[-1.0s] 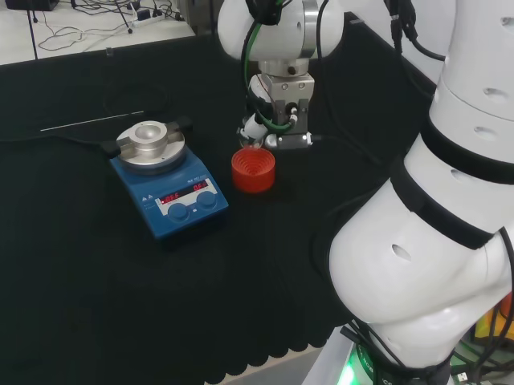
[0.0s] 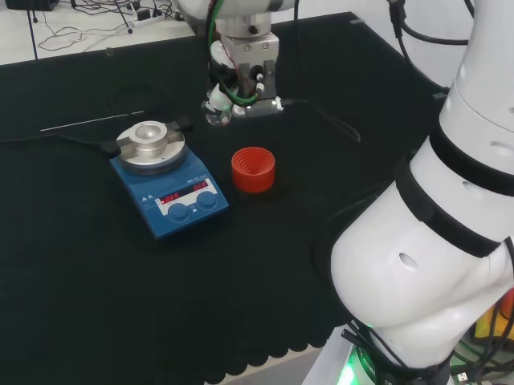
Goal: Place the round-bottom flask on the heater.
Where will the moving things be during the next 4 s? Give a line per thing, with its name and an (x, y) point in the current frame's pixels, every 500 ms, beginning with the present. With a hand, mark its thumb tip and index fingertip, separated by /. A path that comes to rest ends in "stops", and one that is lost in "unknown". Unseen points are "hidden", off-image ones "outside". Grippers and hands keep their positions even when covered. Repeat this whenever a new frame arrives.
round-bottom glass flask: (218, 112) (182, 111) (173, 107) (153, 118) (146, 124) stops
robot hand: (211, 106)/(232, 111) (175, 103)/(197, 107) (165, 101)/(187, 104) (145, 111)/(166, 113) (139, 116)/(161, 117) (141, 119)/(164, 118) (143, 119)/(166, 117) (142, 116)/(167, 114) (142, 115)/(168, 112)

